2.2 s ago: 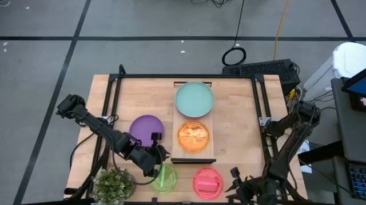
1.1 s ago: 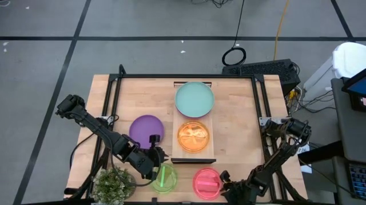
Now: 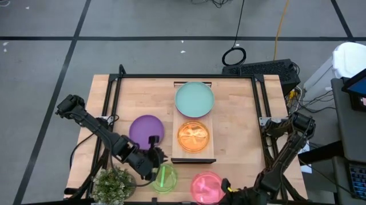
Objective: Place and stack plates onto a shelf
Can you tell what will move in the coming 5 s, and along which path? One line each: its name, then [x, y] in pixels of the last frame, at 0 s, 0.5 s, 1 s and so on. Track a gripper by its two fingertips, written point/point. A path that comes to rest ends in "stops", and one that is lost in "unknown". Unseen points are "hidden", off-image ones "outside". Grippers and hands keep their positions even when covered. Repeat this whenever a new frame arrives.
pink translucent plate: [208, 188] [205, 185] [194, 153] [193, 140] [193, 135] stops
robot's left gripper: [168, 158]/[167, 160] [160, 170]/[160, 173] [160, 179]/[160, 182] [160, 181]/[159, 184] [158, 183]/[157, 186] [158, 183]/[157, 186] [158, 180]/[158, 183] [157, 157]/[157, 159] [154, 148]/[154, 151] [152, 145]/[152, 147] [152, 142]/[153, 146]
robot's right gripper: [218, 204]/[218, 204] [216, 202]/[216, 202] [201, 169]/[201, 169] [197, 153]/[197, 153] [198, 149]/[198, 149] [197, 150]/[196, 150] [198, 151]/[196, 147] [207, 159]/[206, 154] [216, 168]/[216, 163] stops

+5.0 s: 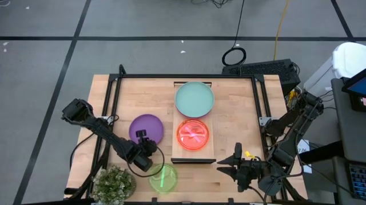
purple plate: [146, 130] [147, 129] [148, 128] [144, 121] [152, 109] [174, 98] [186, 97] [193, 98] stops
robot's left gripper: [152, 142]/[153, 146] [151, 142]/[152, 146] [151, 142]/[151, 143] [148, 137]/[148, 138] [153, 127]/[153, 128] [173, 115]/[173, 116] [185, 112]/[185, 113] [188, 114]/[188, 114] [190, 115]/[189, 116] [191, 112]/[189, 119] [182, 129]/[181, 137]
robot's right gripper: [217, 168]/[216, 163] [217, 168]/[217, 163] [217, 168]/[216, 163] [219, 163]/[218, 159] [221, 161]/[220, 156] stops

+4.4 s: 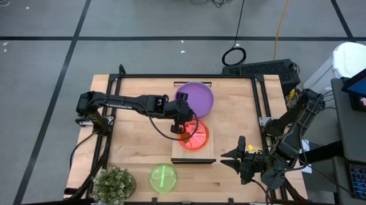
robot's left gripper: [190, 111]/[189, 117] [185, 123]/[184, 131] [171, 155]/[168, 163] [167, 183]/[162, 190] [166, 175]/[162, 182] [159, 163]/[158, 171] [154, 159]/[155, 166] [154, 161]/[156, 167] [155, 162]/[157, 169] stops

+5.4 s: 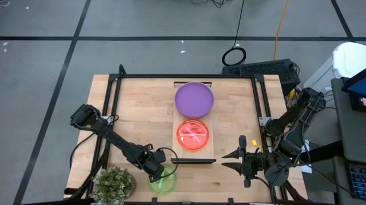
green translucent plate: [162, 179] [163, 182] [163, 180] [162, 179] [162, 181] [161, 182] [162, 176] [174, 159] [186, 142] [191, 135] [192, 134]
robot's left gripper: [157, 163]/[158, 166] [158, 166]/[158, 169] [156, 165]/[157, 168] [157, 166]/[158, 169] [158, 169]/[158, 169] [157, 167]/[157, 167] [156, 164]/[156, 164] [165, 153]/[165, 153] [174, 126]/[174, 126] [178, 122]/[178, 122] [181, 122]/[181, 123]

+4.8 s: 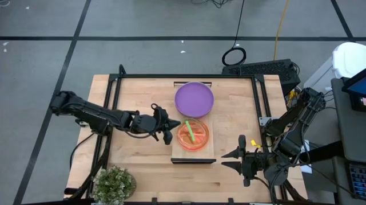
robot's left gripper: [180, 122]/[180, 122] [180, 121]/[180, 122] [179, 122]/[180, 124] [176, 124]/[176, 126] [172, 133]/[173, 136] [173, 136]/[173, 137] [168, 132]/[168, 132] [164, 130]/[164, 130] [160, 129]/[160, 129] [154, 127]/[154, 127] [153, 127]/[153, 127]
robot's right gripper: [222, 163]/[221, 157] [222, 163]/[221, 157] [222, 163]/[221, 157] [222, 162]/[222, 157] [223, 160]/[223, 156] [232, 144]/[232, 144] [236, 133]/[236, 133] [233, 134]/[233, 134] [229, 136]/[229, 136] [226, 133]/[226, 133] [226, 130]/[226, 130]

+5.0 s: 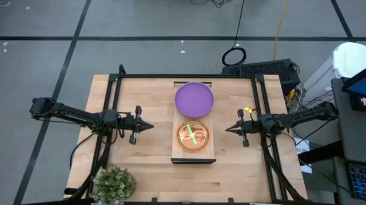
robot's left gripper: [153, 127]/[153, 127] [151, 129]/[151, 129] [149, 128]/[149, 128] [147, 127]/[147, 127] [147, 127]/[147, 127] [147, 127]/[147, 127] [147, 126]/[147, 126] [147, 127]/[147, 127] [144, 128]/[144, 128] stops
robot's right gripper: [226, 130]/[226, 130] [226, 130]/[226, 130] [226, 130]/[226, 130] [230, 130]/[230, 130] [230, 123]/[230, 123] stops

